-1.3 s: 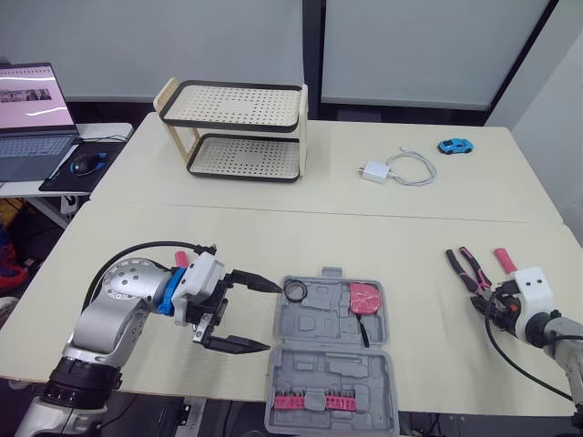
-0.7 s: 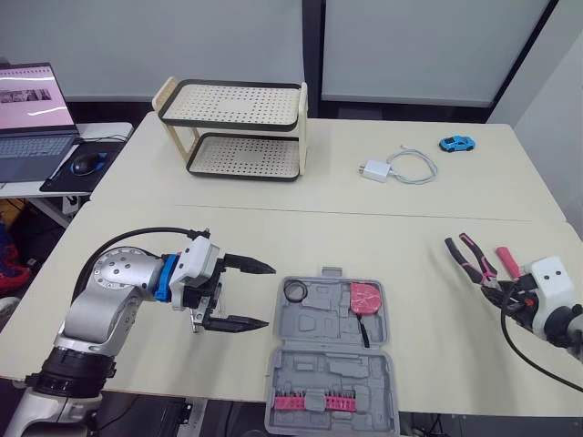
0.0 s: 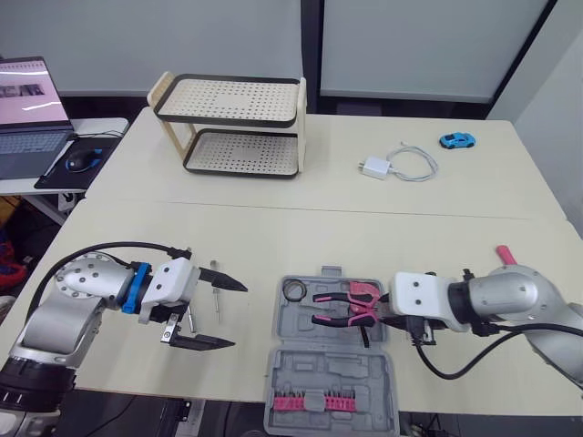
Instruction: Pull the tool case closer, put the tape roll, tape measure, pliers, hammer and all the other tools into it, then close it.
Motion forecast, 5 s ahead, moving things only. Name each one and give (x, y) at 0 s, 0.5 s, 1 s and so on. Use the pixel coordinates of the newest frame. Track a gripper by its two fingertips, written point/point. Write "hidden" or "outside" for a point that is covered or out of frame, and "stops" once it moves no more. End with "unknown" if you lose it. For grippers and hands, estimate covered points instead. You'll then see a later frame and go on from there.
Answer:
pink and black pliers: (352, 310) (340, 314) (328, 318) (316, 322) stops
left gripper: (248, 290)/(235, 344) (248, 294)/(235, 348) (248, 298)/(235, 353) (249, 302)/(235, 357) (247, 300)/(236, 354) (247, 299)/(236, 352) (217, 298)/(215, 347) (167, 298)/(179, 337) (142, 300)/(163, 333) (214, 319)/(221, 348) (252, 338)/(253, 348)
right gripper: (377, 302)/(377, 318) (365, 308)/(365, 321) (352, 313)/(352, 324) (340, 319)/(340, 328) (320, 312)/(321, 323) (311, 319)/(311, 327) (352, 320)/(352, 324) (422, 310)/(422, 313) (478, 306)/(478, 309) (460, 326)/(460, 328) (410, 340)/(410, 343)

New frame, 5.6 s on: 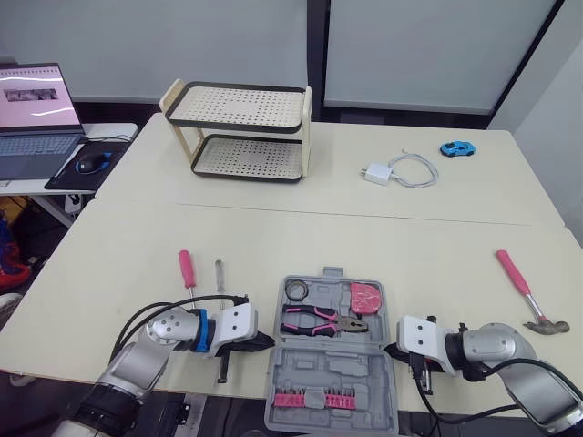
pink and black pliers: (321, 321) (322, 319) (323, 305) (324, 291) (324, 286) stops
grey tool case: (331, 353) (329, 351) (330, 336) (331, 321) (331, 316) stops
black tape roll: (294, 290) (295, 288) (297, 276) (300, 264) (300, 259) stops
pink tape measure: (363, 298) (363, 297) (364, 285) (364, 273) (364, 268) stops
left gripper: (274, 341)/(274, 344) (283, 336)/(282, 339) (286, 321)/(285, 323) (289, 306)/(287, 308) (290, 300)/(288, 303) (290, 299)/(288, 301) (276, 299)/(276, 301) (210, 304)/(218, 310) (116, 314)/(134, 323) (99, 316)/(126, 330) (101, 319)/(134, 334)
right gripper: (383, 348)/(383, 351) (378, 344)/(378, 346) (377, 329)/(377, 331) (376, 314)/(376, 317) (376, 309)/(376, 312) (375, 307)/(375, 309) (388, 303)/(388, 306) (459, 306)/(456, 314) (562, 313)/(554, 330) (581, 314)/(573, 338) (565, 288)/(545, 323)

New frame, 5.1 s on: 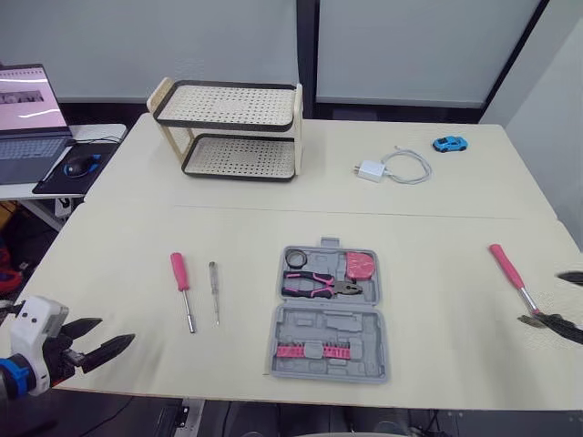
clear tester screwdriver: (216, 290) (216, 290) (216, 290) (216, 290) (217, 289) (229, 303) (240, 312) stops
left gripper: (102, 320)/(135, 335) (120, 318)/(156, 329) (189, 279)/(230, 280) (198, 280)/(237, 280) (210, 281)/(230, 280) (228, 294)/(236, 295) (240, 303)/(248, 304) (230, 301)/(259, 303) (214, 273)/(239, 295) (232, 271)/(226, 297) (247, 279)/(222, 301)
right gripper: (557, 275)/(532, 313) (428, 249)/(424, 298) (394, 253)/(394, 302) (393, 255)/(393, 305) (394, 257)/(395, 308) (396, 260)/(397, 310) (396, 262)/(398, 312) (399, 262)/(401, 313) (396, 254)/(394, 306) (386, 262)/(384, 315) (377, 271)/(375, 325)

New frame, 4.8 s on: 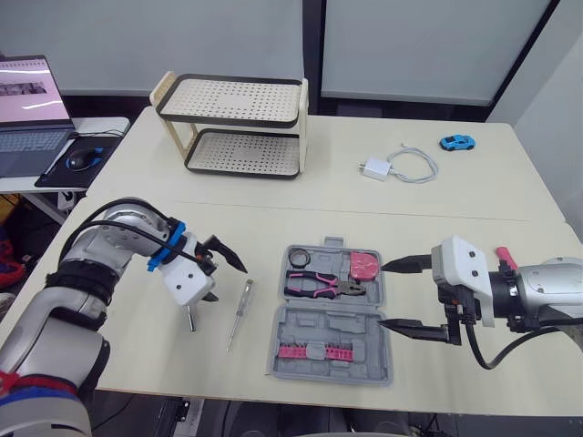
clear tester screwdriver: (241, 312) (241, 312) (241, 312) (245, 310) (246, 308) (246, 308) (246, 306) (225, 283) (222, 271) (238, 267) (238, 277)
left gripper: (247, 272)/(219, 300) (246, 290)/(226, 303) (246, 308)/(234, 307) (248, 306)/(240, 306) (252, 306)/(235, 306) (256, 306)/(228, 306) (255, 305)/(237, 305) (229, 287)/(222, 288) (228, 275)/(221, 278) (246, 267)/(241, 272) (243, 276)/(244, 281)
right gripper: (380, 269)/(378, 322) (373, 274)/(370, 328) (365, 280)/(363, 334) (366, 280)/(363, 335) (367, 282)/(364, 336) (368, 284)/(366, 339) (370, 284)/(368, 338) (370, 285)/(368, 339) (367, 284)/(364, 337) (364, 277)/(358, 330) (359, 275)/(354, 328)

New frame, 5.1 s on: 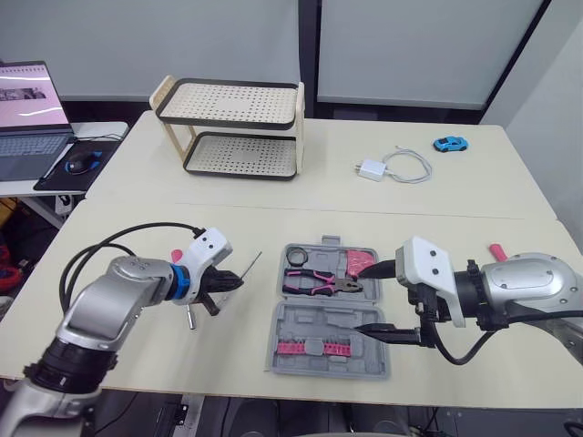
clear tester screwdriver: (238, 280) (240, 271) (244, 275) (246, 275) (250, 273) (255, 269) (260, 265) (280, 278) (310, 302) (323, 312) (323, 314)
left gripper: (241, 279)/(243, 283) (244, 267)/(246, 271) (241, 272)/(253, 278) (230, 269)/(253, 282) (234, 266)/(256, 281) (248, 263)/(261, 275) (262, 261)/(266, 269) (283, 274)/(283, 281) (309, 298)/(309, 306) (322, 309)/(322, 317) (326, 310)/(325, 319)
right gripper: (358, 275)/(353, 328) (354, 276)/(350, 328) (360, 269)/(353, 318) (359, 265)/(352, 314) (364, 264)/(356, 313) (372, 265)/(364, 314) (380, 266)/(371, 315) (390, 272)/(380, 320) (400, 281)/(388, 327) stops

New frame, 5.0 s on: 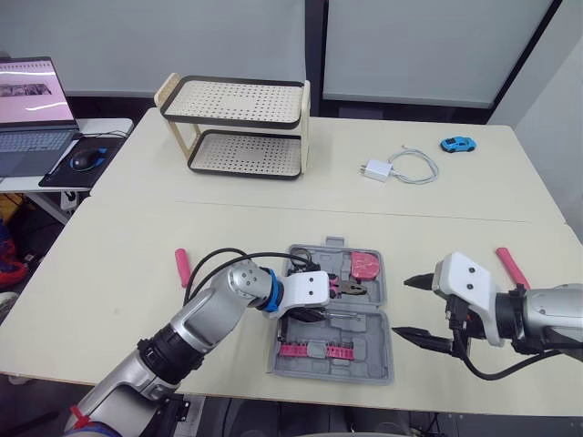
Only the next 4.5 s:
left gripper: (326, 311)/(325, 319) (329, 297)/(329, 321) (328, 305)/(328, 315) (329, 311)/(328, 316) (270, 311)/(272, 316) (188, 310)/(196, 316) (114, 316)/(132, 323) (111, 330)/(145, 347) (185, 296)/(205, 330) (284, 264)/(288, 317)
right gripper: (403, 282)/(392, 329) (402, 283)/(390, 329) (400, 284)/(388, 329) (400, 285)/(387, 329) (444, 293)/(435, 326) (505, 305)/(500, 321) (563, 319)/(557, 326) (581, 323)/(561, 348) (578, 298)/(548, 319) (542, 291)/(542, 313)

